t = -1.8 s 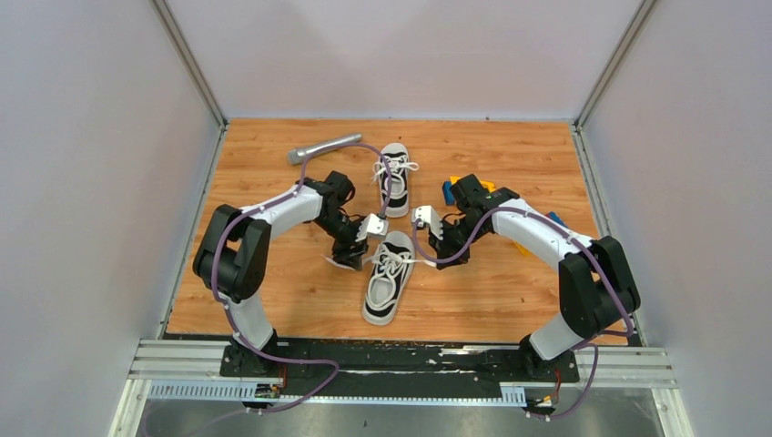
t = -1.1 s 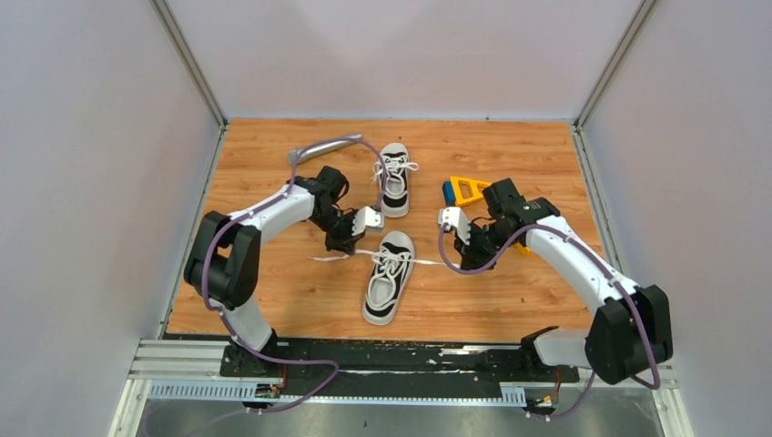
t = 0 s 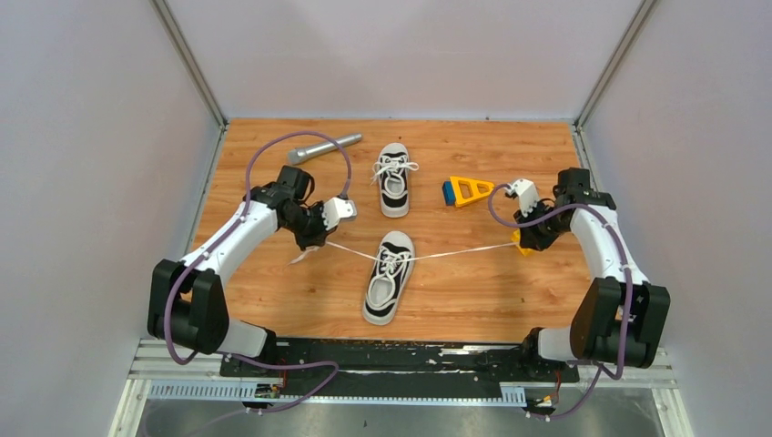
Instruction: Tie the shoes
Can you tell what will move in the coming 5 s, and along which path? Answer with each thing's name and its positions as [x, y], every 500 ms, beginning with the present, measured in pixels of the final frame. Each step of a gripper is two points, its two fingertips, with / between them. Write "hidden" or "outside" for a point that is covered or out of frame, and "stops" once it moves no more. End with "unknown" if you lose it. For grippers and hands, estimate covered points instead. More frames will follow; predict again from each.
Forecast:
black and white sneaker: [388, 278] [393, 263] stops
white shoelace: [397, 256] [393, 252] [382, 254] [387, 254] [387, 254] [384, 254] [382, 255] [380, 250] [384, 247] [393, 247] [396, 247]
robot's left gripper: [323, 244]/[323, 244] [321, 252]/[321, 252] [345, 245]/[345, 245] [355, 241]/[355, 241] [356, 240]/[356, 240] [329, 243]/[329, 243] [326, 251]/[326, 251] [332, 242]/[332, 242] [337, 238]/[337, 238] [366, 233]/[366, 233] [367, 230]/[367, 230]
robot's right gripper: [522, 245]/[522, 245] [533, 258]/[533, 257] [471, 272]/[475, 253] [421, 264]/[421, 248] [420, 261]/[420, 259] [442, 254]/[443, 254] [437, 251]/[437, 250] [415, 233]/[415, 233] [427, 238]/[433, 228] [407, 206]/[411, 189] [381, 238]/[380, 222]

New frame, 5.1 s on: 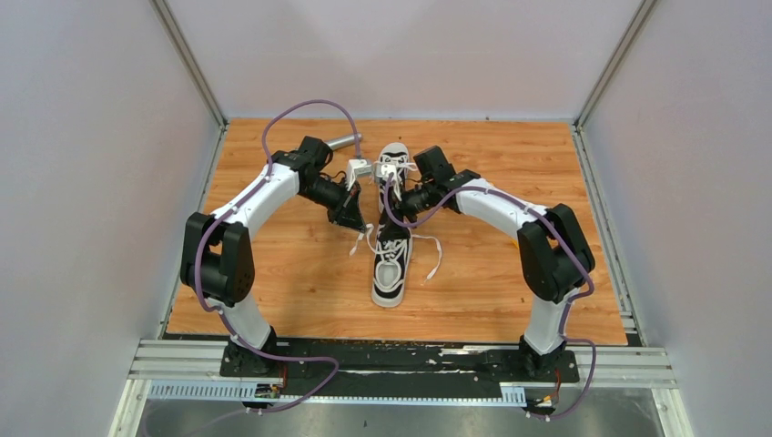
robot's right gripper: [379, 239]/[379, 224] [372, 233]/[372, 223] [370, 232]/[370, 222] [369, 234]/[369, 224] [369, 230]/[369, 226] [371, 213]/[371, 212] [375, 216]/[376, 207] [377, 235]/[373, 218] [369, 241]/[367, 232] [371, 234]/[371, 234] [374, 232]/[374, 230]

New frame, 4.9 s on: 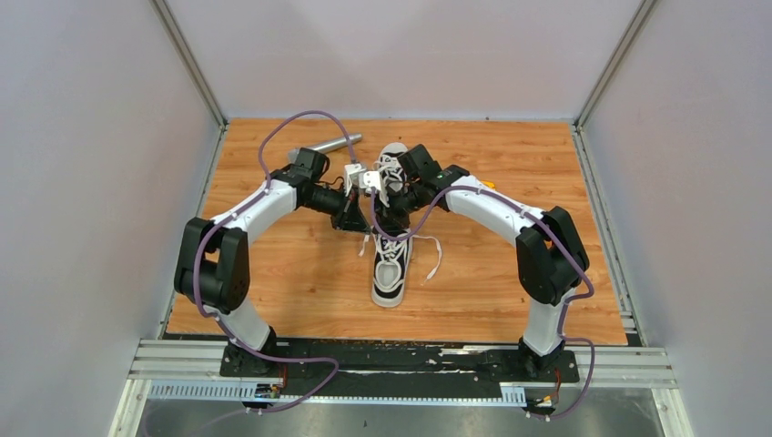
robot's left gripper: [372, 232]/[372, 232] [364, 235]/[364, 235] [361, 236]/[361, 236] [364, 237]/[364, 237] [366, 236]/[366, 236] [365, 236]/[365, 236] [365, 235]/[365, 235] [370, 233]/[372, 237] [372, 228]/[381, 239] [378, 222]/[389, 233] [390, 229]/[397, 237]
robot's right gripper: [374, 232]/[374, 230] [369, 238]/[367, 228] [366, 239]/[365, 228] [374, 246]/[374, 232] [372, 239]/[373, 231] [370, 240]/[370, 235] [373, 229]/[373, 228] [377, 224]/[377, 223] [384, 217]/[384, 216] stops

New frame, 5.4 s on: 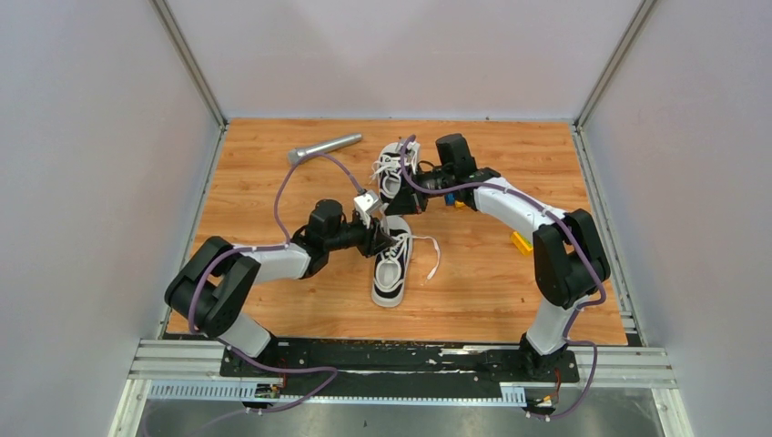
robot's right gripper: [386, 212]/[386, 211] [391, 210]/[391, 210] [391, 210]/[392, 209] [414, 207]/[422, 200] [428, 253]/[441, 247] [436, 255]/[438, 254] [436, 191]/[436, 190] [405, 197]/[405, 196] [405, 220]/[406, 219] [416, 250]/[416, 250] [413, 256]/[413, 255]

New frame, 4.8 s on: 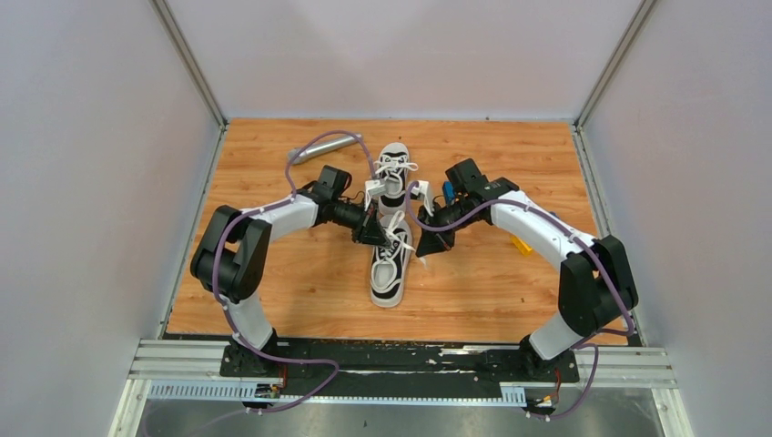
white shoelace: [394, 245] [393, 251] [392, 251] [392, 250] [389, 251] [387, 252] [385, 256] [383, 259] stops
robot's left gripper: [390, 246]/[390, 246] [391, 253]/[391, 253] [388, 255]/[388, 255] [388, 252]/[388, 252] [384, 242]/[384, 242] [382, 247]/[382, 247] [385, 254]/[385, 254] [379, 255]/[379, 255] stops
robot's right gripper: [416, 255]/[416, 255] [411, 268]/[411, 267] [411, 276]/[411, 275] [408, 265]/[408, 264] [401, 262]/[400, 261] [398, 262]/[398, 260] [396, 259]/[396, 257] [387, 281]/[386, 280] [395, 276]/[393, 265] [399, 255]/[398, 238] [384, 247]/[384, 240]

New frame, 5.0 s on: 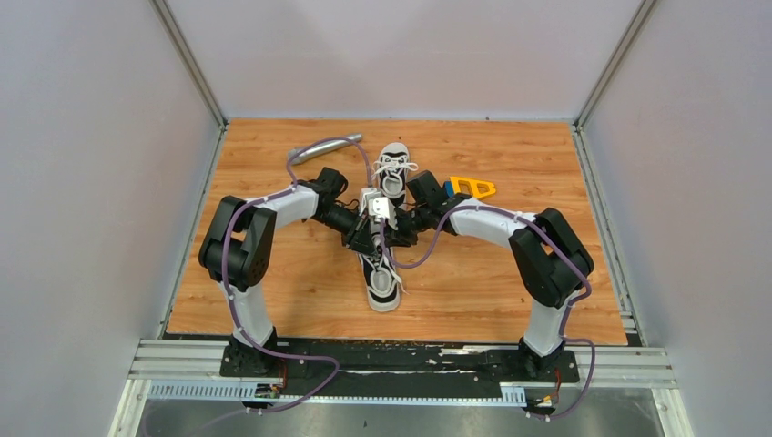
robot's left gripper: [378, 256]/[378, 256] [375, 248]/[376, 250] stops

